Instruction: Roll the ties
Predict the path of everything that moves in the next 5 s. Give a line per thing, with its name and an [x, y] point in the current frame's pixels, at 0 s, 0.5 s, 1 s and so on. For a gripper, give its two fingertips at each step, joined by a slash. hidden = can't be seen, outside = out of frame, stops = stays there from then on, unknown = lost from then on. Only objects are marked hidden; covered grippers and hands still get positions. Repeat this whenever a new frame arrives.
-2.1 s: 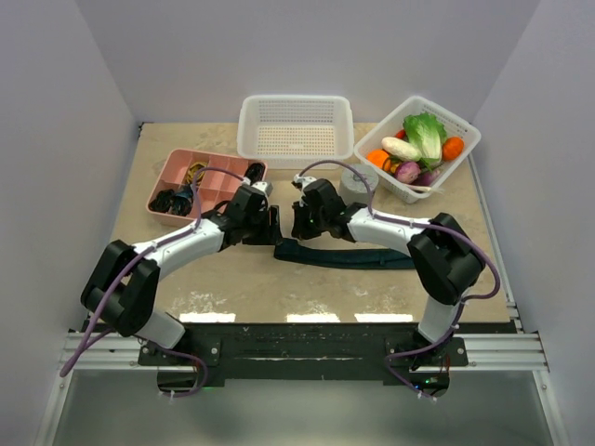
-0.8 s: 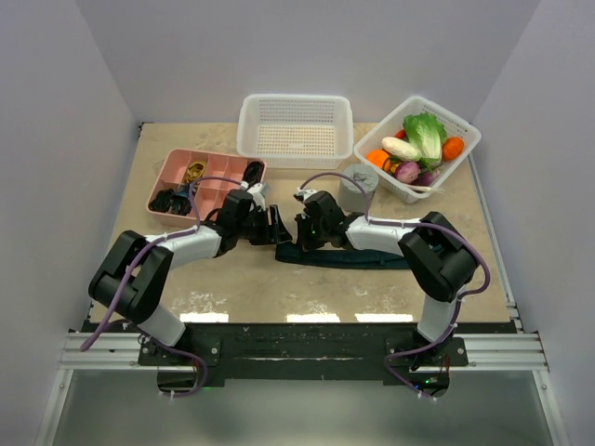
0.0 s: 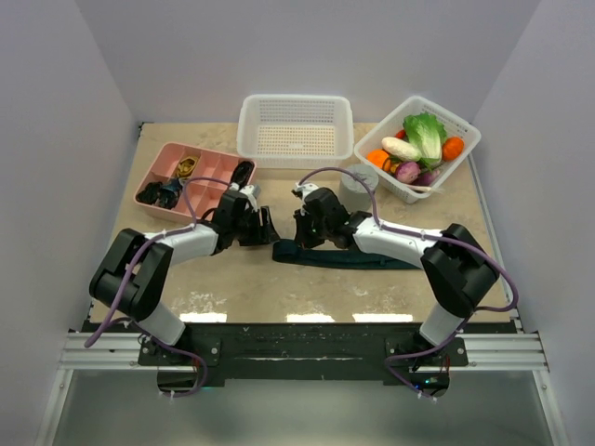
robot's left gripper: [262, 240]/[278, 238] [260, 242]/[278, 240] [269, 248]/[284, 245] [278, 246]/[286, 244] [277, 247]/[279, 246] [271, 237]/[274, 237] [275, 240]/[277, 240] [280, 235]/[282, 235] [281, 234]/[283, 234] [275, 226]/[278, 226] [270, 224]/[273, 225]
robot's right gripper: [296, 242]/[296, 241] [294, 248]/[294, 248] [295, 249]/[296, 248] [296, 248]/[296, 248] [297, 242]/[298, 241] [292, 244]/[292, 244] [285, 251]/[285, 251] [280, 250]/[281, 250] [279, 252]/[279, 252] [283, 237]/[283, 237] [285, 243]/[285, 242]

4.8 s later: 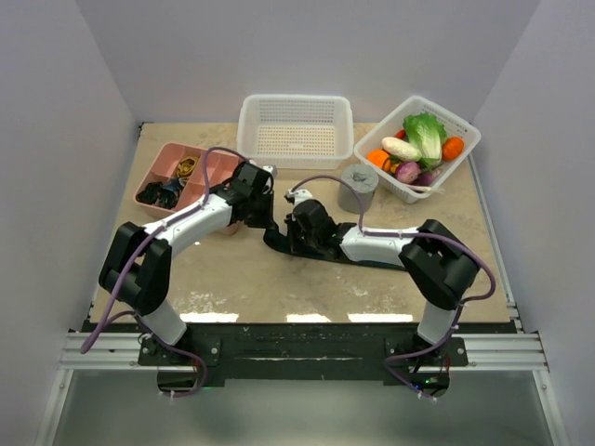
robot's left gripper: [271, 226]/[273, 227] [269, 225]/[272, 225] [271, 225]/[274, 226] [267, 227]/[270, 227] [264, 224]/[267, 225] [275, 228]/[278, 229] [287, 232]/[299, 236] [271, 216]/[290, 218] [259, 229]/[280, 228] [263, 236]/[283, 233] [269, 237]/[284, 235]
robot's right gripper: [287, 241]/[287, 241] [277, 236]/[278, 236] [272, 238]/[272, 238] [279, 231]/[279, 231] [307, 223]/[307, 223] [317, 226]/[317, 226] [318, 229]/[319, 229] [312, 228]/[312, 228] [287, 232]/[287, 232] [287, 237]/[287, 237] [290, 238]/[290, 238]

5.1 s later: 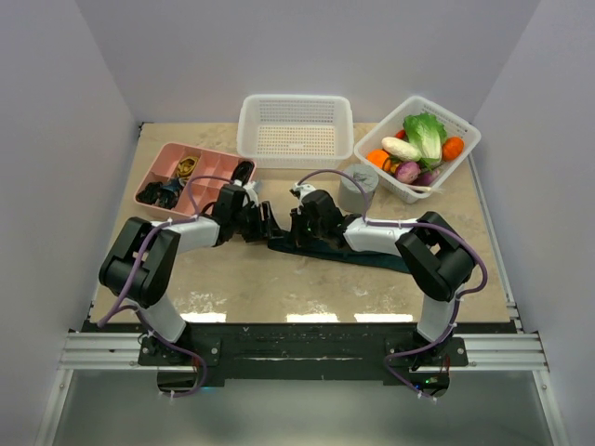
dark teal tie: [342, 253] [342, 253] [340, 253] [342, 253] [343, 254] [341, 254] [328, 251] stops
robot's left gripper: [270, 237]/[283, 235] [276, 236]/[280, 236] [270, 233]/[274, 232] [276, 229]/[280, 229] [283, 227]/[288, 227] [276, 226]/[280, 227] [256, 224]/[261, 225] [261, 225]/[266, 226] [271, 229]/[275, 231] [278, 233]/[291, 237] [277, 225]/[296, 230]
robot's right gripper: [290, 238]/[290, 238] [290, 238]/[290, 238] [291, 240]/[291, 240] [289, 240]/[290, 240] [286, 240]/[286, 240] [286, 237]/[287, 237] [298, 230]/[298, 230] [303, 230]/[303, 230] stops

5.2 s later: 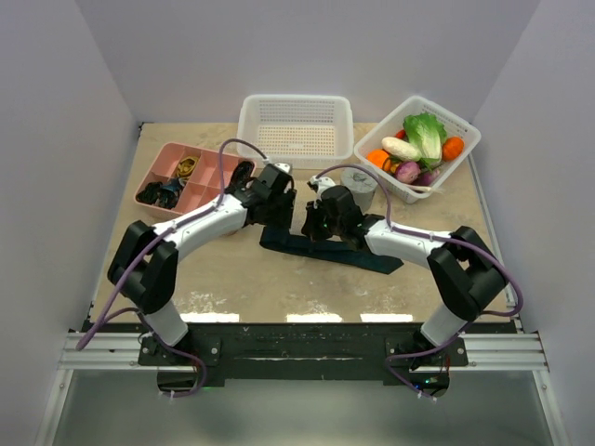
dark teal tie: [330, 251] [330, 251] [330, 251] [330, 251] [331, 251] [331, 251] [329, 251] [328, 255] [325, 254] [315, 253] [308, 253]
robot's left gripper: [267, 219]/[288, 223] [250, 227]/[273, 227] [252, 232]/[274, 231] [261, 231]/[277, 230] [268, 231]/[275, 230] [268, 231]/[275, 230] [270, 227]/[276, 227] [275, 225]/[281, 226] [272, 226]/[277, 227] [259, 222]/[265, 223] [254, 224]/[259, 226]
robot's right gripper: [302, 230]/[303, 230] [284, 235]/[284, 234] [284, 239]/[284, 239] [284, 240]/[285, 240] [285, 235]/[286, 234] [286, 231]/[287, 231] [286, 236]/[286, 236] [281, 237]/[281, 237] [281, 236]/[281, 236] [294, 226]/[294, 226] [301, 224]/[302, 224]

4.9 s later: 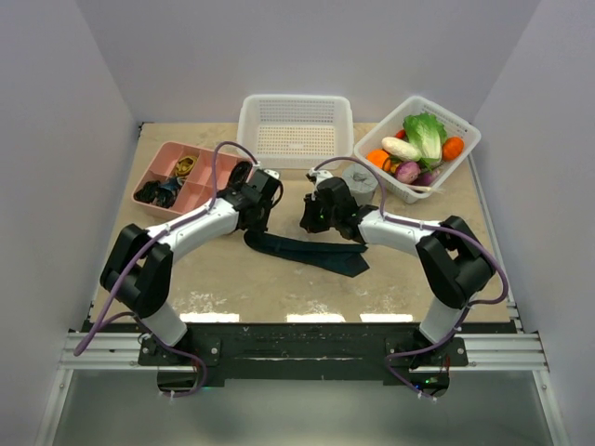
robot's left gripper: [253, 224]/[259, 226] [261, 230]/[266, 233] [265, 231]/[277, 237] [270, 232]/[288, 240] [270, 228]/[292, 236] [246, 212]/[271, 214] [246, 219]/[268, 217] [250, 228]/[271, 226] [252, 237]/[270, 235] [259, 241]/[273, 239] [265, 240]/[271, 240]
robot's right gripper: [301, 224]/[301, 224] [305, 224]/[305, 224] [306, 226]/[307, 226] [307, 226]/[307, 226] [305, 226]/[305, 226] [285, 226]/[285, 226] [273, 236]/[273, 236] [278, 240]/[278, 240] stops

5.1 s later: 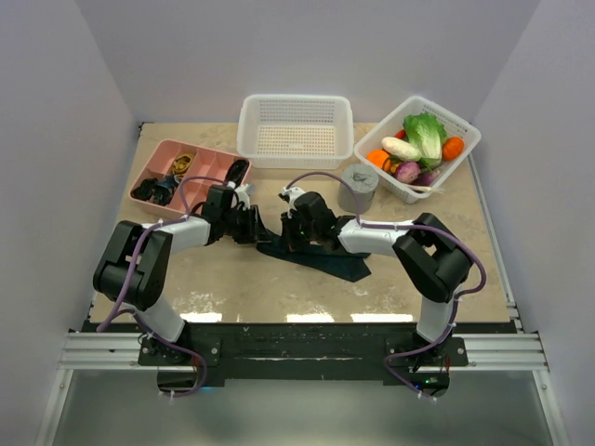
dark teal tie: [314, 256] [311, 254] [312, 254] [312, 253] [305, 251] [292, 249] stops
robot's left gripper: [266, 240]/[272, 239] [262, 237]/[267, 237] [266, 234]/[272, 235] [273, 231]/[279, 232] [266, 230]/[273, 231] [248, 227]/[255, 228] [252, 233]/[259, 235] [256, 236]/[268, 241] [263, 238]/[280, 245] [263, 235]/[285, 243] [263, 229]/[287, 237]
robot's right gripper: [281, 243]/[281, 243] [285, 245]/[285, 245] [284, 246]/[285, 246] [282, 246]/[283, 246] [278, 245]/[278, 245] [287, 231]/[288, 231] [303, 231]/[303, 231] [308, 231]/[308, 231] [317, 229]/[317, 229] [325, 233]/[335, 231] [327, 236]/[334, 235]

